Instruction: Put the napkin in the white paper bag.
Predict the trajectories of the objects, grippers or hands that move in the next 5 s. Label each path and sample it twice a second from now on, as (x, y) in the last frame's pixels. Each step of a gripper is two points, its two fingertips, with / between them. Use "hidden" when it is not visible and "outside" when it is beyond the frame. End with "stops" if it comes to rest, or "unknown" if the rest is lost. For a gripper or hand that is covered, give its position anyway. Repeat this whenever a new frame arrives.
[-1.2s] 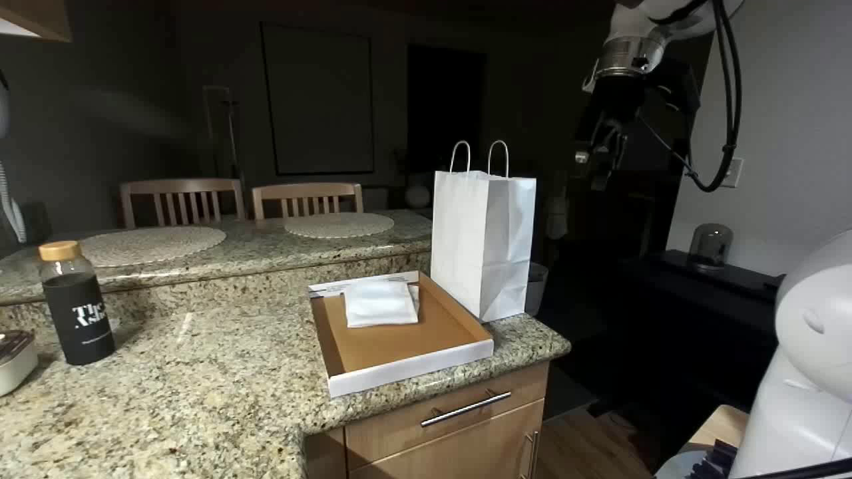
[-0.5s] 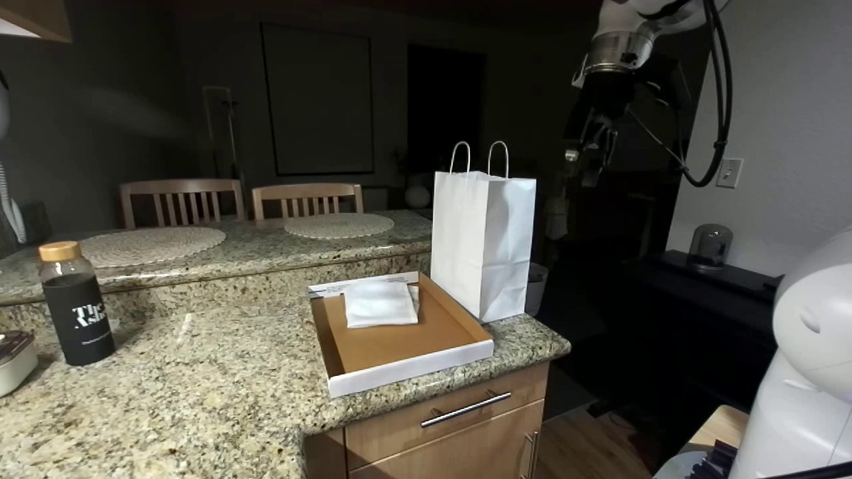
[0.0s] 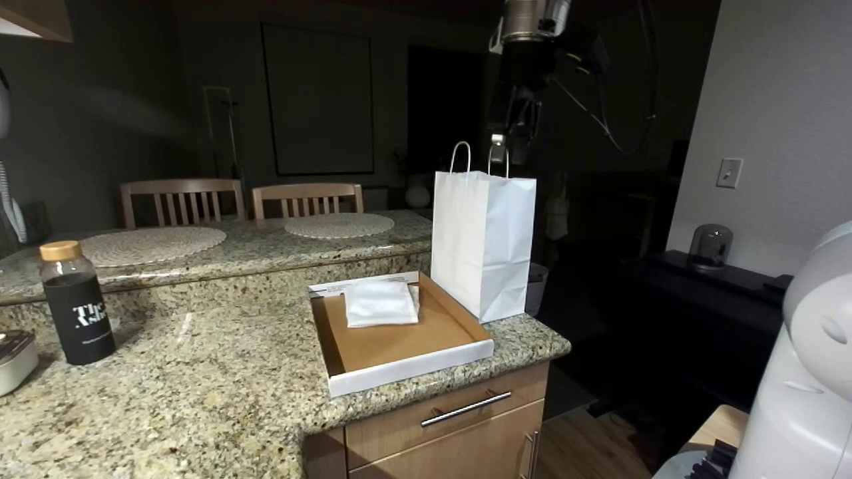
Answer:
white napkin: (381, 303) (381, 303) (381, 303) (381, 303) (381, 303) (381, 303) (381, 303) (381, 303) (379, 303) (377, 303) (362, 291)
gripper: (519, 163)/(499, 162) (424, 166)/(391, 170) (417, 171)/(384, 175) (388, 201)/(356, 211) (362, 259)/(331, 274) (371, 283)/(340, 298) (373, 292)/(342, 304) (375, 306)/(344, 319) (377, 311)/(350, 323) (366, 316)/(354, 321) (355, 317)/(353, 317)

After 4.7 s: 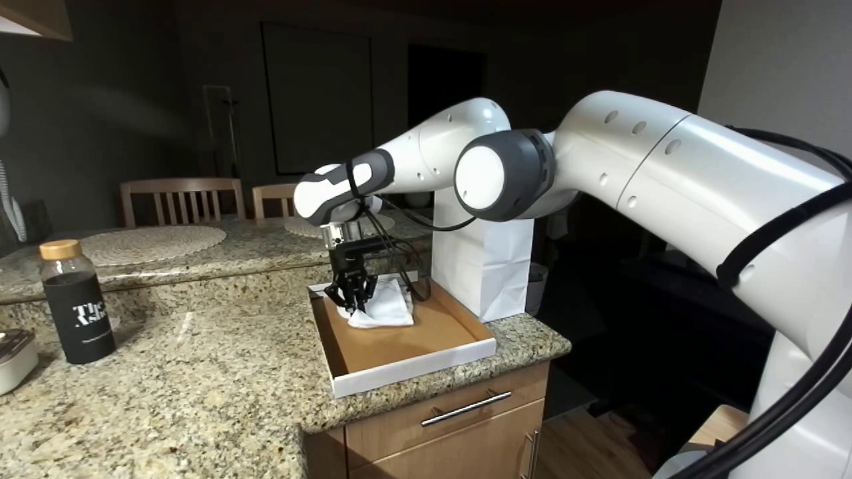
white napkin: (377, 303) (354, 285) (341, 249) (359, 180) (402, 107) (473, 105) (478, 126) (467, 151) (466, 161) hidden hidden
gripper: (363, 318)/(356, 320) (349, 303)/(347, 303) (337, 232)/(335, 232) (361, 162)/(359, 163) (413, 89)/(412, 89) (496, 80)/(495, 80) (492, 123)/(492, 123) (478, 133)/(478, 133) (484, 148)/(482, 147) (487, 149)/(481, 148) (484, 157)/(477, 155)

